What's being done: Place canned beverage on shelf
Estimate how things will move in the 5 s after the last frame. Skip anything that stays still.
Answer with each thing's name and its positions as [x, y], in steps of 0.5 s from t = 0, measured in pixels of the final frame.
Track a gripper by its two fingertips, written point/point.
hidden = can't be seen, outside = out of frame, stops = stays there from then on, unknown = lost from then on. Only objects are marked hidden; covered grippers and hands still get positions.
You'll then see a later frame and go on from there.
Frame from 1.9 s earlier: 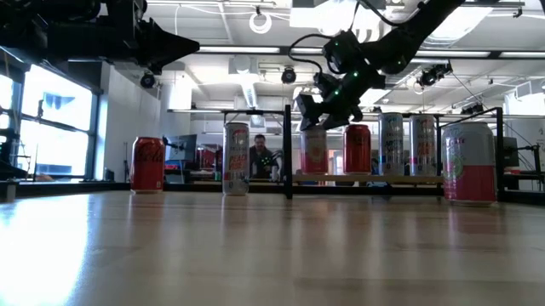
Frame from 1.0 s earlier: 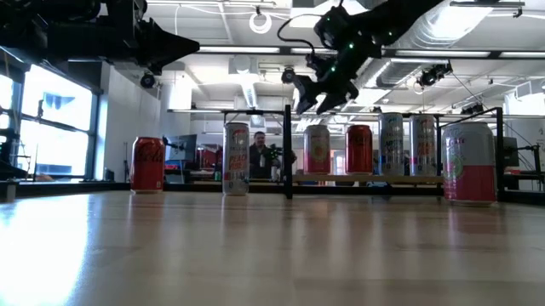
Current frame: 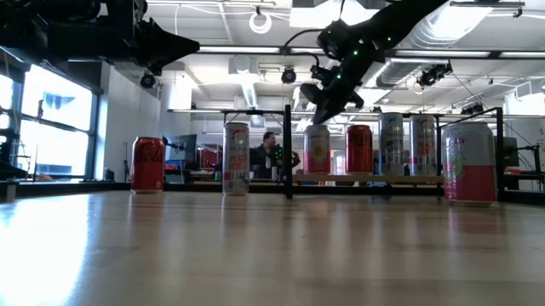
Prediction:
tall white peach Celsius can: [236, 159] [236, 159] [236, 159] [236, 159] [236, 159] [236, 159] [236, 159] [236, 159] [238, 145] [256, 82] [307, 52]
robot's right gripper: [315, 124]/[315, 124] [316, 127]/[316, 127] [321, 127]/[321, 127] [317, 120]/[317, 120] [283, 78]/[288, 78] [234, 105]/[244, 106] [227, 118]/[235, 119] [229, 130]/[237, 131] [232, 132]/[240, 133] [248, 40]/[256, 46] [299, 18]/[307, 22]

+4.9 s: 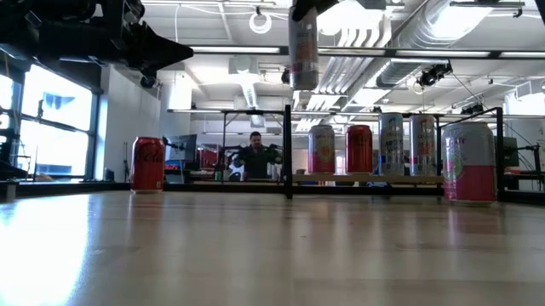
tall white peach Celsius can: [303, 48] [321, 67] [399, 86] [427, 132] [431, 138] stops
robot's right gripper: [295, 19]/[304, 23] [312, 36]/[320, 38] [389, 56]/[395, 58] [416, 105]/[423, 103] [426, 114]/[435, 111] [422, 122]/[432, 118] [425, 116]/[434, 114] [423, 114]/[433, 116] [424, 115]/[435, 117] [422, 115]/[437, 118] [416, 111]/[431, 113]

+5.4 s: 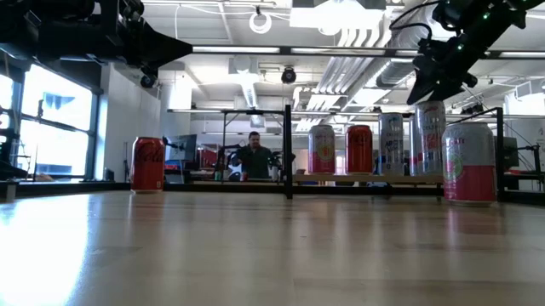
robot's right gripper: [409, 105]/[425, 108] [394, 85]/[407, 89] [381, 74]/[381, 74] [409, 115]/[409, 115] [430, 132]/[430, 132] [444, 134]/[445, 134] [415, 131]/[415, 131] [395, 127]/[395, 127] [404, 136]/[404, 136] [400, 134]/[400, 134] [395, 123]/[395, 123]

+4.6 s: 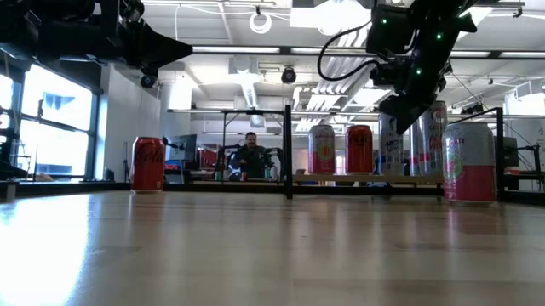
robot's right gripper: [400, 133]/[400, 133] [394, 120]/[394, 120] [404, 137]/[404, 137] [419, 129]/[419, 129] [427, 137]/[427, 137] [415, 138]/[415, 138] [424, 141]/[424, 141] [412, 143]/[412, 143] [417, 146]/[417, 146] [412, 145]/[412, 145] [408, 144]/[408, 144]

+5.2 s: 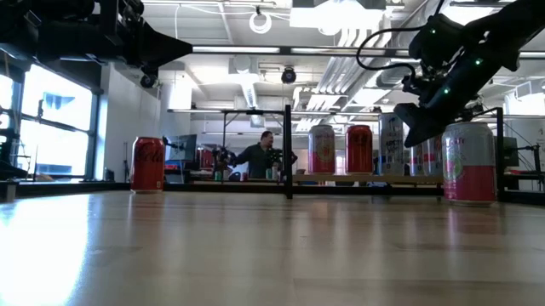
robot's right gripper: [407, 146]/[407, 146] [415, 149]/[415, 149] [421, 144]/[421, 144] [435, 152]/[435, 152] [436, 151]/[436, 151] [436, 149]/[436, 149] [435, 147]/[435, 147] [422, 133]/[422, 133] [413, 73]/[414, 73] outside/[522, 19] outside

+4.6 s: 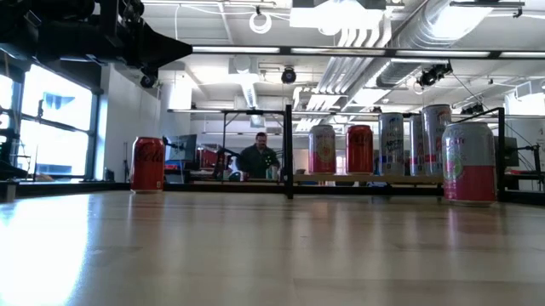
tall white and blue Celsius can: hidden hidden hidden hidden hidden hidden hidden hidden hidden [484, 78] [357, 100]
robot's right gripper: outside outside outside outside outside outside outside outside outside outside/[494, 15] [362, 60]/[358, 65]

